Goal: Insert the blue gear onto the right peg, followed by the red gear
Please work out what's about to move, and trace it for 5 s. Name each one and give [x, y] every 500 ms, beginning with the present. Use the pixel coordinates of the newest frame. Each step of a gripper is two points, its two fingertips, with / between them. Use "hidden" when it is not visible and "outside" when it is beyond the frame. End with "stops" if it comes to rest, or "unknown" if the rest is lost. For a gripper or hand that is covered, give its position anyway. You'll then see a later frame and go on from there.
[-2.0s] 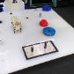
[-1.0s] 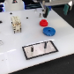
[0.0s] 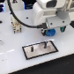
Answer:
blue gear: [49, 32] [49, 32] [50, 31] [51, 31] [52, 30] [53, 29] [54, 28] [52, 31] [50, 36] [47, 40] [47, 41]
robot gripper: [45, 35]/[63, 32] [43, 36]/[60, 32] [43, 34]/[59, 31] [45, 34]/[59, 31] [46, 33]/[59, 30] [46, 32]/[60, 29] [47, 31]/[62, 28] [44, 35]/[60, 31] [42, 39]/[58, 36] [39, 43]/[55, 40] [39, 44]/[55, 41]

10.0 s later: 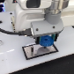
blue gear: [47, 41] [47, 41] [47, 40] [47, 41] [47, 40] [47, 41] [47, 42] [47, 42] [47, 43] [46, 45] [46, 47]
robot gripper: [38, 44]/[55, 41] [39, 44]/[55, 41] [39, 43]/[56, 40] [39, 44]/[55, 41] [39, 44]/[56, 40] [39, 45]/[55, 41] [39, 45]/[55, 42] [39, 45]/[55, 42] [39, 46]/[55, 43] [38, 48]/[54, 45] [38, 51]/[54, 47]

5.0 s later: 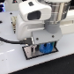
red gear: hidden hidden hidden hidden [44, 23] [44, 23] [44, 23] [44, 23] [44, 23] [45, 22] [47, 19]
robot gripper: [38, 51]/[54, 47] [38, 46]/[56, 43] [37, 42]/[59, 38] [38, 34]/[59, 30] [35, 25]/[54, 22] [35, 23]/[53, 21] [36, 24]/[52, 21] [36, 26]/[52, 23] [38, 27]/[51, 24] [41, 25]/[50, 23] [43, 22]/[52, 21]

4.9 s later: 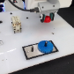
red gear: [47, 19] [48, 17] [51, 18] [54, 23] [54, 30] [52, 37] [50, 42] [49, 42] [48, 42] [47, 43] [47, 45]
robot gripper: [43, 22]/[52, 21] [43, 20]/[53, 18] [46, 22]/[57, 20] [48, 28]/[60, 25] [48, 34]/[60, 32] [46, 41]/[58, 38] [44, 46]/[56, 43] [43, 46]/[55, 43] [42, 46]/[54, 44] [41, 47]/[53, 45] [41, 49]/[53, 46]

